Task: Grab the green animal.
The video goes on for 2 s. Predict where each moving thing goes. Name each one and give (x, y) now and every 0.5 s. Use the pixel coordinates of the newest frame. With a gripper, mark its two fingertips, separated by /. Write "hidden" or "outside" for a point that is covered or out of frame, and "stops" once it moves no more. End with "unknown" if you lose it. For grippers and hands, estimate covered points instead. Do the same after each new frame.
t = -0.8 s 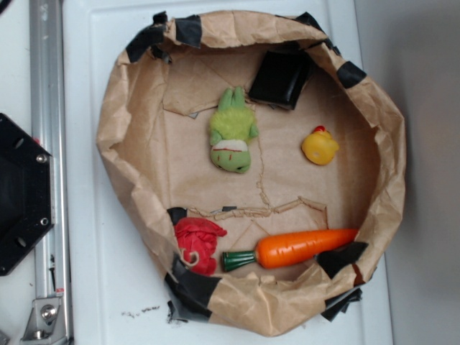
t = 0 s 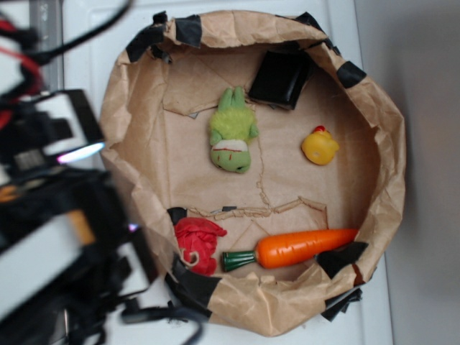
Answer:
black robot gripper: (98, 144)/(138, 231) (171, 126)/(213, 199) (218, 115)/(261, 180) (222, 117)/(265, 179) (214, 119)/(257, 177)

